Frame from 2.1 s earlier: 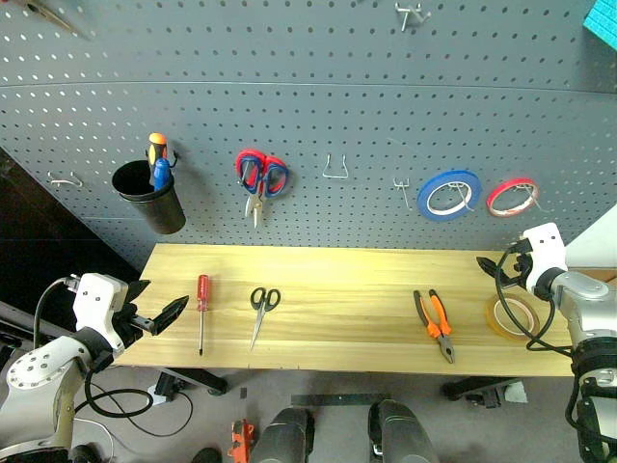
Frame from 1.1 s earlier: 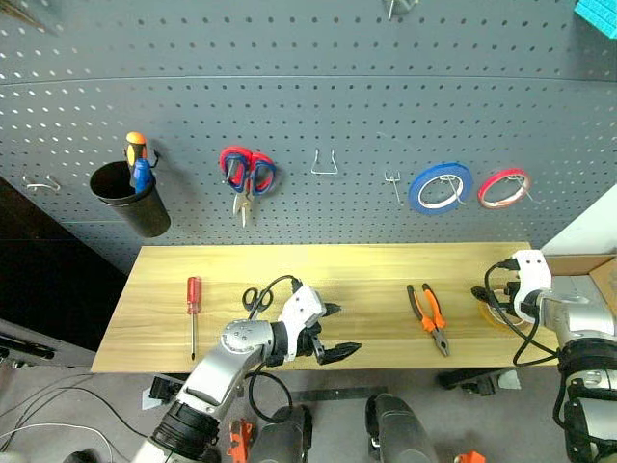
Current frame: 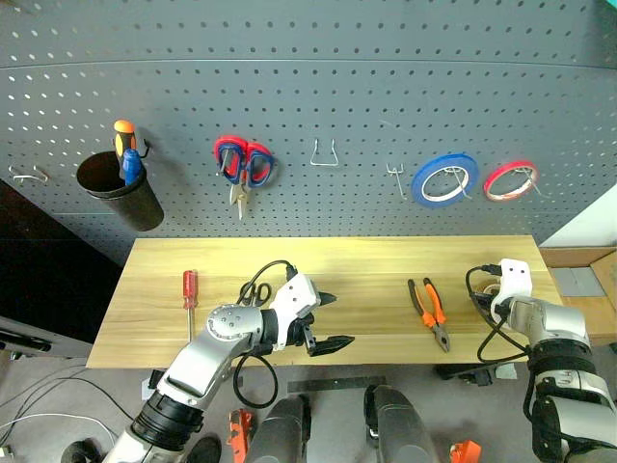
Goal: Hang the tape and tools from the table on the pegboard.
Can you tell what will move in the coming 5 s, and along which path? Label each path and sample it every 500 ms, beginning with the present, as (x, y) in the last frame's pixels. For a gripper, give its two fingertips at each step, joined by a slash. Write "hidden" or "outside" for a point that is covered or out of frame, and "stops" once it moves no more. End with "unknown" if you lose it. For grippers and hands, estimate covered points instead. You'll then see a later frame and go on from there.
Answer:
yellow tape roll: (500, 301) (440, 256) (394, 197) (388, 193) (384, 186) (382, 186) (384, 185) (389, 183) (392, 181) hidden (395, 181)
orange and black pliers: (430, 313) (423, 309) (421, 307) (422, 307) (423, 308) (424, 309) (423, 311) (373, 260) (302, 139) (310, 89) (323, 118)
black-handled scissors: (253, 307) hidden (241, 314) (243, 312) (246, 310) (247, 309) (248, 308) (250, 306) stops
red-handled screwdriver: (189, 304) (179, 310) (176, 311) (178, 309) (182, 307) (182, 307) (183, 306) (184, 305) hidden hidden hidden
left gripper: (355, 339)/(336, 298) (347, 287)/(324, 254) (328, 272)/(302, 236) (323, 297)/(298, 261) (319, 329)/(297, 292) (319, 344)/(297, 304) (314, 341)/(293, 302) (298, 302)/(268, 269) (279, 249)/(235, 226) (285, 247)/(240, 226) (281, 251)/(237, 231)
right gripper: (474, 295)/(495, 292) (416, 276)/(430, 267) (372, 221)/(385, 212) (390, 250)/(409, 240) (414, 286)/(443, 275) (414, 310)/(446, 299) (414, 315)/(437, 308) (368, 274)/(384, 260) (293, 161)/(314, 139) (290, 104)/(323, 87) (301, 131)/(343, 110)

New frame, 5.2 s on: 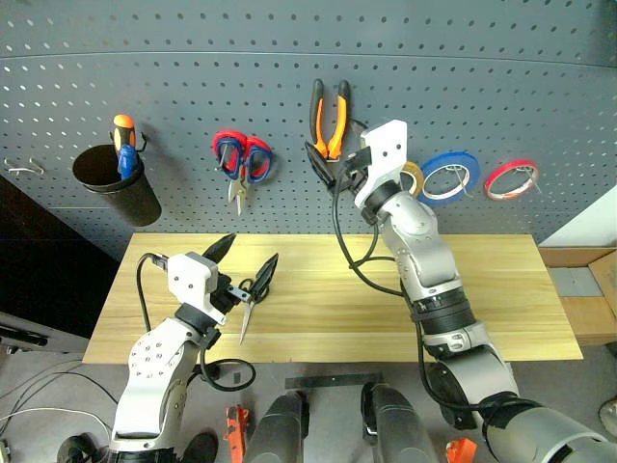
yellow tape roll: (395, 181) (387, 178) (388, 179) (388, 179) (388, 179) (391, 180) (393, 181) (392, 183) (385, 184) (379, 184) (379, 185)
orange and black pliers: (329, 130) (321, 141) (319, 142) (321, 142) (320, 142) (325, 142) (327, 142) (327, 144) (320, 146) (312, 148) (313, 148)
black-handled scissors: (251, 304) (248, 304) (248, 304) (249, 304) (252, 303) (242, 260) (225, 216) (230, 193) (227, 185) stops
left gripper: (279, 253)/(236, 233) (268, 287)/(224, 281) (264, 308)/(217, 306) (268, 312)/(224, 310) (260, 311)/(244, 310) (244, 273)/(237, 271) (227, 232)/(219, 229) (234, 208)/(226, 205) (238, 225)/(210, 223) (224, 276)/(174, 275) (208, 278)/(159, 277)
right gripper: (306, 142)/(351, 120) (334, 265)/(361, 232) (333, 342)/(349, 305) (323, 343)/(340, 305) (319, 340)/(337, 303) (305, 318)/(322, 280) (290, 307)/(304, 263) (279, 281)/(297, 235) (282, 261)/(306, 219) (290, 249)/(318, 210) (295, 267)/(320, 230)

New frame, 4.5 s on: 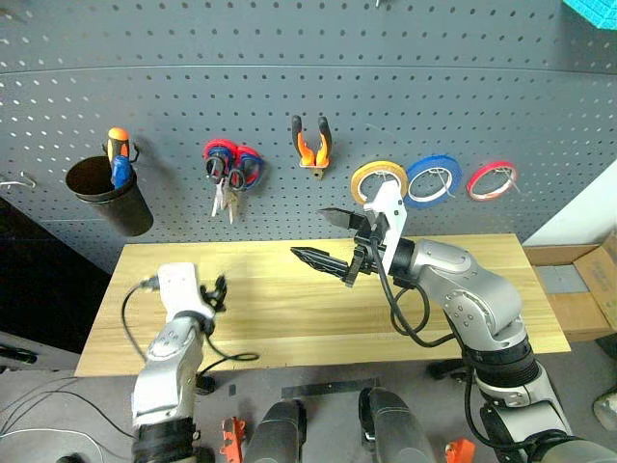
black-handled scissors: (224, 182) (227, 182) (230, 182) (231, 181) (228, 181) (226, 180) (228, 179) (232, 177) (236, 178) stops
red-handled screwdriver: hidden hidden hidden (200, 308) (200, 308) (200, 308) (179, 273) (142, 216) (115, 168) (116, 174) (117, 179)
left gripper: (224, 276)/(174, 275) (208, 278)/(159, 277) (193, 280)/(143, 279) (189, 280)/(139, 276) (203, 293)/(162, 282) (218, 307)/(186, 287) (199, 273)/(172, 256) (155, 211)/(132, 204) (120, 151)/(89, 151) (107, 129)/(58, 128) (94, 108)/(26, 105)
right gripper: (290, 249)/(318, 210) (295, 267)/(320, 230) (300, 285)/(323, 249) (303, 296)/(325, 261) (307, 296)/(329, 262) (311, 296)/(333, 263) (303, 294)/(323, 256) (283, 294)/(300, 248) (261, 265)/(284, 220) (261, 263)/(283, 217) (261, 260)/(283, 214)

